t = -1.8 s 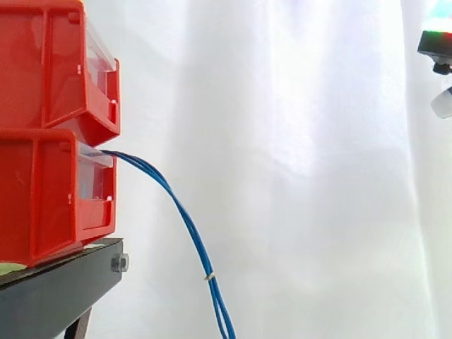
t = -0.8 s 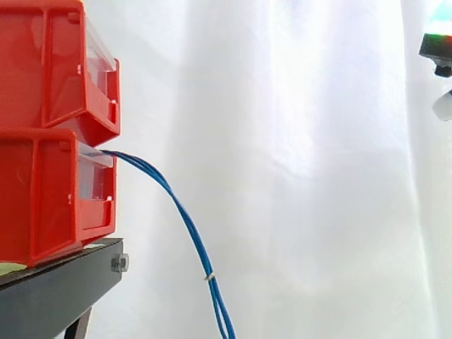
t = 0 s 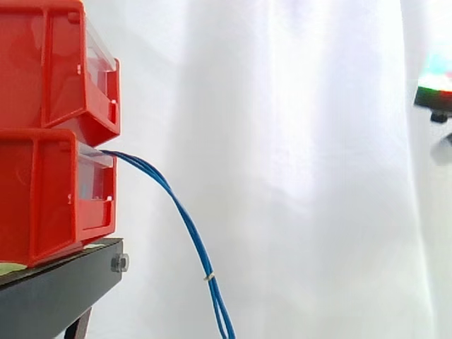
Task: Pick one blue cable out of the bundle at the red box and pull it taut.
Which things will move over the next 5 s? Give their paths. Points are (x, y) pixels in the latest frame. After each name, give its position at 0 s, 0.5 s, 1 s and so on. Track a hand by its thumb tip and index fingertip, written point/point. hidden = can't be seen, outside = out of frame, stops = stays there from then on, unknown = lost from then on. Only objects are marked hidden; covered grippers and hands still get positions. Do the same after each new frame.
five-fingered robot hand: (451, 28)/(438, 79) (451, 43)/(368, 100) (428, 104)/(308, 172) (395, 149)/(279, 219) (367, 198)/(258, 263) (333, 244)/(229, 306) (282, 263)/(178, 325) (281, 273)/(184, 325) (271, 274)/(193, 312) (264, 284)/(192, 310) (262, 271)/(194, 303)

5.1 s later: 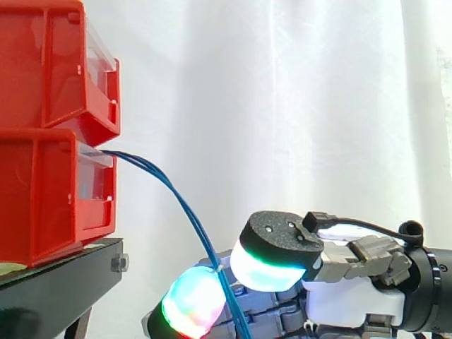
blue cable: (196, 220) (208, 219) (220, 218) (228, 216) (236, 214) (241, 213) (245, 212) (250, 210) stops
blue cable: (197, 221) (209, 220) (220, 218) (228, 216) (235, 214) (240, 213) (244, 212) (249, 209) stops
blue cable: (194, 223) (207, 221) (219, 220) (226, 217) (234, 214) (238, 213) (242, 212) (246, 208) stops
five-fingered robot hand: (262, 267)/(195, 301) (277, 258)/(205, 284) (291, 249)/(215, 267) (294, 240)/(222, 261) (296, 231)/(229, 254) (281, 216)/(234, 251) (293, 236)/(236, 247) (277, 202)/(237, 238) (274, 196)/(236, 232) (294, 235)/(240, 234) (292, 228)/(242, 236)

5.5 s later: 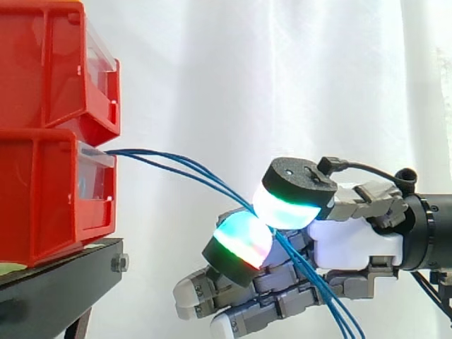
blue cable: (254, 212) (247, 207) (247, 205) (256, 207) (266, 210) (271, 210) (279, 207) (283, 201) (282, 196) (281, 194) (277, 197)
blue cable: (252, 210) (246, 206) (246, 205) (255, 208) (263, 211) (267, 212) (270, 206) (272, 202) (271, 202) (270, 198) (263, 189)
blue cable: (247, 208) (241, 211) (240, 212) (247, 211) (255, 211) (259, 212) (264, 206) (263, 202) (261, 205) (260, 203) (257, 195)
five-fingered robot hand: (282, 207)/(244, 237) (312, 258)/(263, 272) (309, 245)/(270, 279) (300, 215)/(270, 258) (302, 207)/(272, 241) (307, 206)/(279, 241) (309, 197)/(282, 233) (313, 194)/(281, 227) (319, 198)/(279, 223) (331, 215)/(276, 220) (322, 182)/(273, 230)

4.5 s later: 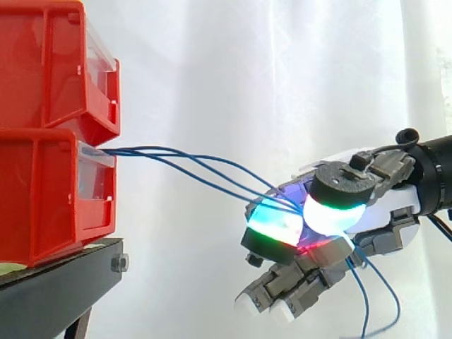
blue cable: (281, 194) (277, 197) (271, 194) (271, 195) (271, 195) (272, 194) (272, 188) (270, 186) (270, 185) (272, 183) (272, 178)
blue cable: (270, 198) (263, 189) (260, 185) (265, 192) (269, 197) (270, 195) (264, 180) (263, 178) (266, 187) (262, 193) (204, 208)
blue cable: (260, 203) (257, 195) (254, 191) (255, 194) (256, 196) (257, 196) (260, 188) (260, 187) (261, 188) (253, 190) (199, 208)
five-fingered robot hand: (331, 215)/(276, 220) (322, 182)/(273, 230) (299, 174)/(273, 229) (303, 186)/(273, 229) (308, 197)/(273, 228) (315, 202)/(274, 226) (326, 211)/(270, 216) (304, 169)/(268, 214) (303, 182)/(269, 214) (307, 184)/(270, 211) (321, 190)/(270, 206)

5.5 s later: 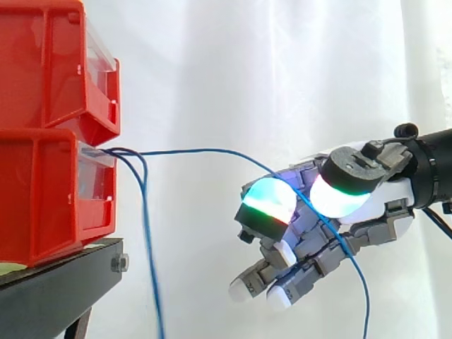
blue cable: (272, 172) (268, 172) (270, 174) (267, 173) (264, 176) (265, 178) (268, 178) (299, 175) (299, 205) (292, 199) (289, 192)
blue cable: (147, 222) (172, 226) (172, 226) (168, 225) (170, 226) (169, 226) (170, 226) (158, 222) stops
blue cable: (145, 226) (160, 228) (159, 228) (159, 228) (159, 228) (158, 228) (157, 228) (150, 225) (143, 225) stops
five-fingered robot hand: (336, 197)/(270, 201) (300, 161)/(268, 201) (298, 168)/(268, 200) (298, 168)/(267, 200) (296, 165)/(260, 202) (295, 172)/(260, 201) (297, 174)/(263, 201) (336, 172)/(307, 201) (359, 215)/(333, 244) (349, 211)/(322, 239) (343, 203)/(313, 231)

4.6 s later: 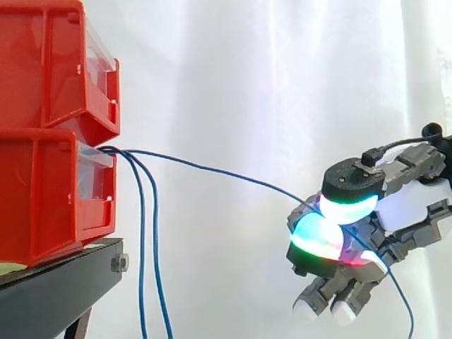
blue cable: (291, 196) (288, 191) (288, 192) (288, 193) (288, 194) (289, 197) (273, 207) (231, 225) (187, 262) (136, 272) (123, 272)
blue cable: (155, 221) (155, 221) (155, 221) (155, 221) (155, 221) (155, 221) (153, 221) (145, 222) (150, 222) (154, 223) (154, 223)
five-fingered robot hand: (346, 207)/(319, 235) (342, 202)/(312, 230) (341, 202)/(312, 231) (341, 202)/(312, 231) (342, 203)/(312, 232) (343, 206)/(314, 235) (344, 209)/(315, 237) outside (410, 338)/(360, 338) (399, 333)/(352, 338) (397, 332)/(350, 338)

